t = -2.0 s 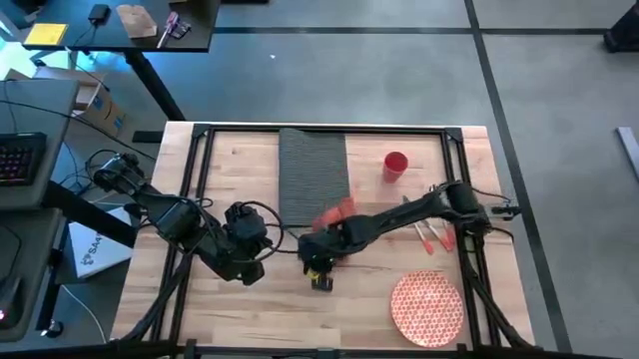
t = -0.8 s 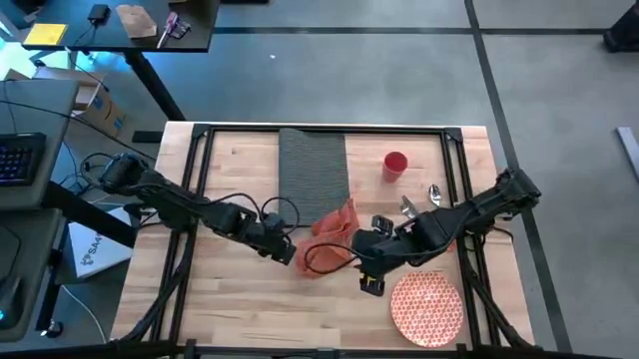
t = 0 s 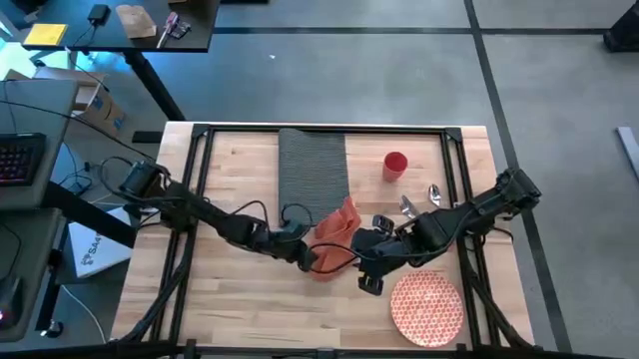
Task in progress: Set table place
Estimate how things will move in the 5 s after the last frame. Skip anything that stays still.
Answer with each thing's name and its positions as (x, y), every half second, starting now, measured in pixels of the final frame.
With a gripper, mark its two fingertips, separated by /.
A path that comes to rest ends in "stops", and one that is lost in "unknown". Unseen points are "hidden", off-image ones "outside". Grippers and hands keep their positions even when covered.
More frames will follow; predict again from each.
orange cloth placemat: (330, 240) (332, 241) (333, 242) (334, 242) (334, 242) (334, 245) (333, 242) (332, 234) (330, 225) (332, 239) (330, 235)
left gripper: (316, 256)/(312, 267) (313, 248)/(309, 261) (320, 251)/(315, 264) (326, 252)/(320, 266) (327, 248)/(321, 262) (328, 248)/(322, 260) (328, 243)/(323, 251) (326, 232)/(323, 238) (324, 221)/(323, 225) (327, 230)/(325, 234) (326, 223)/(325, 227)
right gripper: (352, 251)/(355, 263) (352, 251)/(355, 263) (352, 251)/(355, 263) (352, 251)/(355, 263) (352, 252)/(355, 264) (352, 253)/(355, 265) (353, 254)/(356, 266) (355, 256)/(357, 268) (356, 257)/(357, 270) (351, 264)/(351, 277) (346, 257)/(346, 270)

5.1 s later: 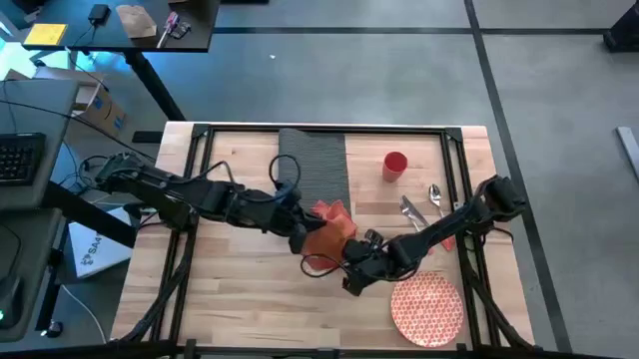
orange cloth placemat: (329, 234) (318, 237) (322, 237) (319, 237) (319, 237) (319, 240) (323, 249) (324, 258) (319, 263) (313, 267) (303, 267)
left gripper: (326, 220)/(324, 224) (316, 213)/(316, 217) (317, 215)/(316, 219) (318, 215)/(316, 219) (318, 215)/(316, 219) (308, 226)/(306, 230) (298, 256)/(296, 260) (290, 276)/(287, 280) (285, 274)/(282, 278) (280, 273)/(277, 277) (275, 257)/(272, 261)
right gripper: (343, 255)/(342, 268) (356, 272)/(356, 285) (347, 246)/(344, 263) (340, 231)/(336, 249) (338, 223)/(334, 238) (343, 233)/(342, 240) (353, 245)/(353, 250) (360, 257)/(360, 261) (362, 267)/(363, 272) (364, 278)/(365, 282) (368, 272)/(370, 281)

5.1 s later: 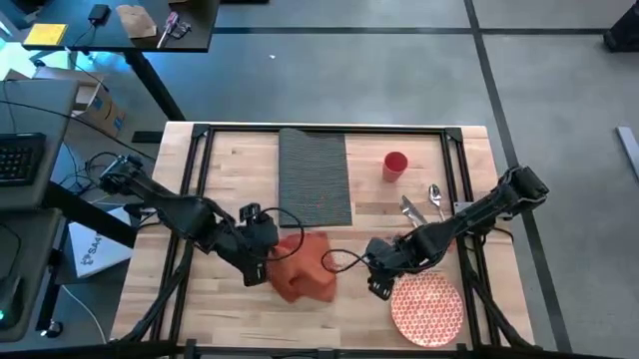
orange cloth placemat: (301, 267) (298, 267) (298, 267) (298, 262) (298, 255) (300, 257) (297, 279) (282, 280) (283, 287) (281, 292) (280, 297)
left gripper: (274, 254)/(271, 258) (282, 258)/(280, 262) (285, 260)/(283, 264) (275, 255)/(272, 259) (261, 249)/(259, 253) (247, 248)/(245, 252) (250, 240)/(248, 244) (268, 229)/(266, 233) (262, 255)/(260, 259) (255, 258)/(252, 262) (247, 261)/(245, 265)
right gripper: (368, 271)/(371, 281) (359, 255)/(358, 268) (334, 262)/(334, 273) (336, 258)/(336, 267) (345, 250)/(346, 256) (359, 249)/(361, 253) (373, 241)/(375, 249) (352, 219)/(352, 231) (329, 247)/(326, 258) (309, 255)/(309, 266) (289, 263)/(291, 274)

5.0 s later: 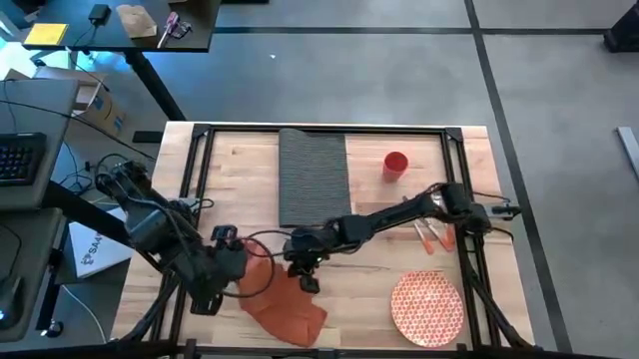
orange cloth placemat: (280, 297) (289, 272) (314, 243) (323, 251) (324, 251) (324, 254) (318, 251) (315, 250) stops
left gripper: (247, 261)/(245, 265) (273, 195)/(271, 199) (339, 172)/(337, 176) (315, 196)/(305, 206) (279, 252)/(270, 262) (273, 260)/(268, 265) (260, 254)/(257, 257) (258, 258)/(254, 263) (265, 274)/(257, 282) (271, 290)/(260, 300) (278, 302)/(267, 313)
right gripper: (289, 263)/(291, 274) (315, 278)/(317, 282) (350, 245)/(352, 249) (366, 247)/(368, 251) (363, 267)/(366, 271) (369, 276)/(371, 280) (374, 274)/(376, 278) (370, 269)/(372, 274) (357, 270)/(361, 277) (345, 271)/(349, 281) (349, 274)/(355, 285)

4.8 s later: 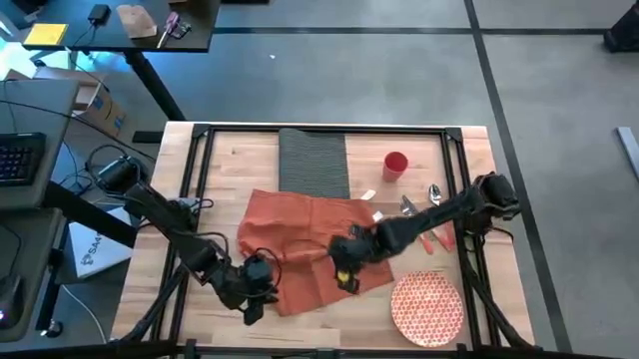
orange cloth placemat: (310, 249) (310, 249) (310, 251) (308, 243) (308, 237) (309, 234) (309, 231) (309, 233) (309, 239) (309, 251) (309, 260)
left gripper: (279, 295)/(267, 307) (278, 311)/(267, 320) (278, 319)/(272, 324) (294, 299)/(290, 304) (298, 285)/(294, 289) (282, 283)/(278, 287) (257, 273)/(254, 277) (252, 272)/(249, 276) (252, 290)/(249, 294) (249, 306)/(246, 310) (246, 308)/(243, 312)
right gripper: (335, 263)/(340, 274) (366, 288)/(372, 298) (359, 288)/(362, 293) (329, 259)/(331, 263) (322, 245)/(324, 249) (329, 245)/(330, 249) (343, 256)/(345, 260) (356, 260)/(358, 264) (365, 276)/(367, 280) (372, 295)/(374, 299) (377, 315)/(379, 319)

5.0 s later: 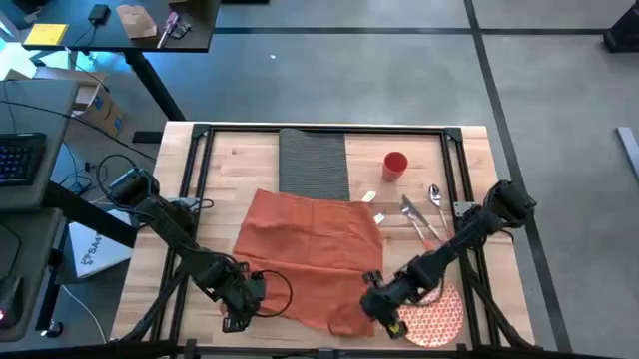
orange cloth placemat: (309, 260) (310, 264) (313, 256) (314, 258) (311, 220) (311, 180) (313, 202) (306, 241) (304, 248) (305, 256) (306, 262)
left gripper: (246, 308)/(243, 312) (248, 307)/(245, 311) (246, 292)/(243, 296) (243, 264)/(240, 268) (234, 172)/(232, 176) (242, 163)/(240, 167) (250, 239)/(247, 243) (246, 294)/(243, 298) (238, 315)/(229, 318) (252, 286)/(240, 291) (272, 231)/(260, 239)
right gripper: (377, 315)/(379, 319) (375, 337)/(377, 341) (383, 319)/(385, 323) (380, 279)/(382, 283) (368, 177)/(369, 181) (371, 175)/(372, 179) (374, 238)/(375, 242) (381, 277)/(382, 281) (374, 293)/(376, 299) (370, 301)/(374, 308) (367, 295)/(373, 305)

